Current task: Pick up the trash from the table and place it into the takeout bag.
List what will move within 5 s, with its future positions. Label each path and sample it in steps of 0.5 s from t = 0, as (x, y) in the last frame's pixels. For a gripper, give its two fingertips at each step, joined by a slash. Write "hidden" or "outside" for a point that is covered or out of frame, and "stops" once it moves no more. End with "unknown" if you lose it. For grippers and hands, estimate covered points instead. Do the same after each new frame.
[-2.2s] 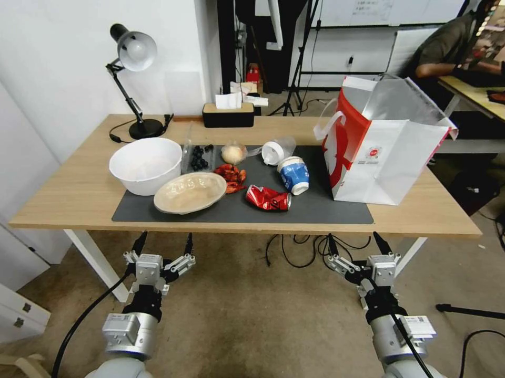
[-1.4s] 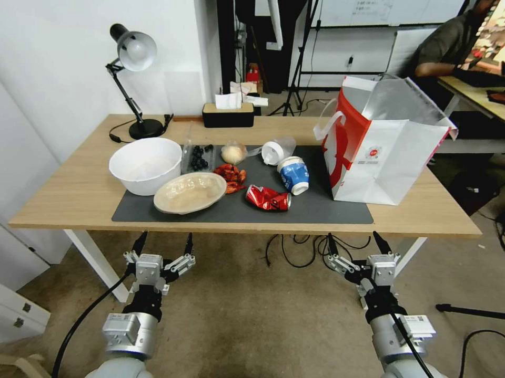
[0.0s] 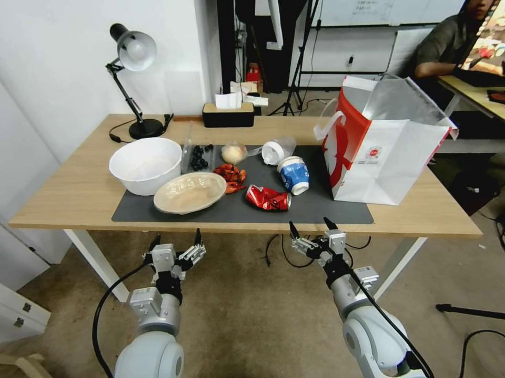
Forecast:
crushed red soda can: (268, 198) (268, 198) (268, 198) (268, 198) (268, 198) (268, 198) (276, 187) (303, 132) (392, 38) hidden hidden
robot's right gripper: (325, 217)/(292, 221) (306, 175)/(275, 187) (271, 172)/(245, 186) (261, 176)/(238, 193) (261, 182)/(237, 198) (259, 185)/(242, 196) (260, 184)/(250, 190) (279, 101)/(265, 103) (400, 26)/(385, 21) (408, 51)/(380, 45) (385, 62)/(349, 57)

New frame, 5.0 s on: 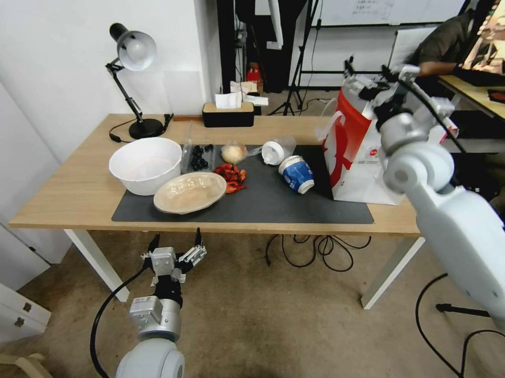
blue and white paper cup: (297, 174) (297, 174) (297, 174) (297, 174) (297, 174) (296, 174) (296, 174) (295, 174) (296, 174) (297, 143) (327, 88)
robot's left gripper: (159, 234)/(198, 228) (155, 234)/(194, 229) (148, 237)/(187, 235) (148, 239)/(188, 238) (155, 240)/(194, 240) (164, 237)/(202, 237) (154, 238)/(193, 238) stops
robot's right gripper: (385, 62)/(349, 57) (339, 157)/(302, 166) (360, 242)/(322, 243) (349, 248)/(313, 249) (323, 209)/(291, 215) (296, 152)/(264, 159) (308, 156)/(278, 164) (304, 168)/(275, 176) (303, 172)/(283, 176) (294, 154)/(280, 156) (338, 72)/(317, 74)

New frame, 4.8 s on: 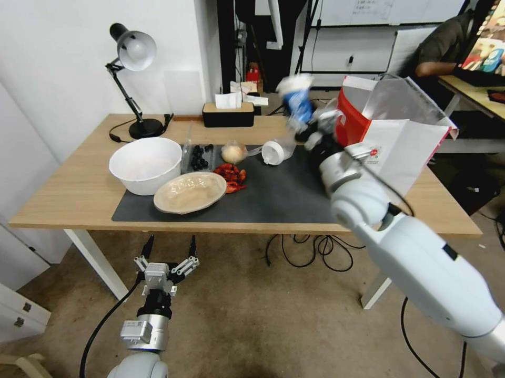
blue and white paper cup: (297, 98) (372, 74) (386, 79) hidden hidden hidden hidden hidden hidden hidden hidden
robot's left gripper: (154, 235)/(193, 236) (157, 235)/(196, 236) (162, 237)/(201, 238) (164, 237)/(204, 239) (159, 235)/(199, 236) (148, 235)/(188, 236) (147, 240)/(186, 240) (147, 241)/(187, 241) (145, 241)/(184, 240) stops
robot's right gripper: (305, 95)/(287, 99) (387, 73)/(365, 74) (401, 79)/(375, 78) (411, 82)/(368, 80) (373, 72)/(333, 71) (338, 190)/(302, 196) (356, 247)/(320, 244) (356, 248)/(320, 244) (346, 239)/(311, 238) (307, 161)/(275, 168) (281, 130)/(249, 138)

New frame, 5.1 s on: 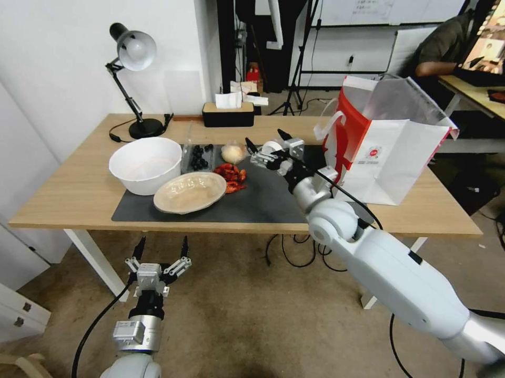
clear plastic cup with white lid: (278, 150) (278, 150) (278, 150) (278, 150) (278, 150) (279, 150) (281, 150) (286, 144) (321, 89) (355, 34) (415, 57)
robot's right gripper: (278, 128)/(247, 136) (285, 138)/(255, 146) (286, 138)/(259, 148) (282, 137)/(256, 147) (281, 146)/(256, 156) (283, 146)/(262, 155) (280, 149)/(270, 152) (283, 138)/(276, 140) (290, 85)/(282, 88) (357, 23)/(346, 26) (411, 64)/(401, 64)

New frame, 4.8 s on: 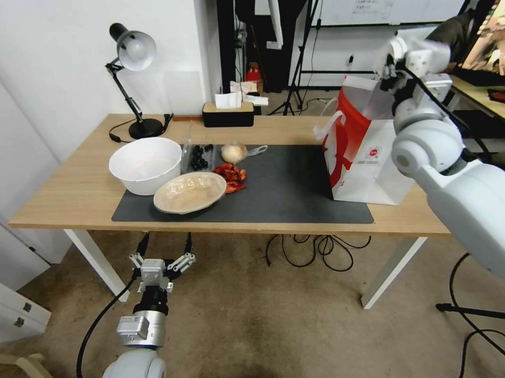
robot's left gripper: (149, 233)/(189, 233) (146, 234)/(186, 234) (143, 232)/(184, 232) (136, 232)/(178, 232) (132, 232)/(174, 231) (134, 232)/(177, 231) (129, 231)/(172, 230) (121, 212)/(156, 199) (148, 216)/(168, 193) (144, 219)/(164, 194) (155, 220)/(171, 197)
robot's right gripper: (406, 50)/(395, 51) (402, 70)/(382, 71) (411, 72)/(368, 73) (371, 96)/(331, 98) (371, 194)/(333, 194) (363, 245)/(326, 242) stops

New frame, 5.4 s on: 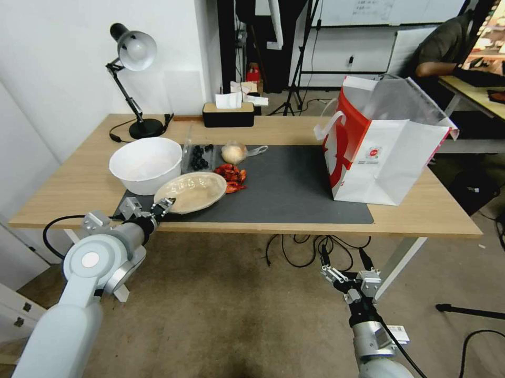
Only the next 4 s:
beige oval paper plate: (190, 193) (193, 181) (235, 130) (321, 73) (385, 73) (394, 101) hidden hidden hidden
robot's left gripper: (167, 212)/(175, 199) (167, 199)/(167, 198) (204, 116)/(205, 116) (308, 46)/(309, 45) (374, 65)/(375, 65) (374, 70)/(386, 82) (304, 60)/(341, 76) (199, 131)/(237, 144) (129, 205)/(172, 211)

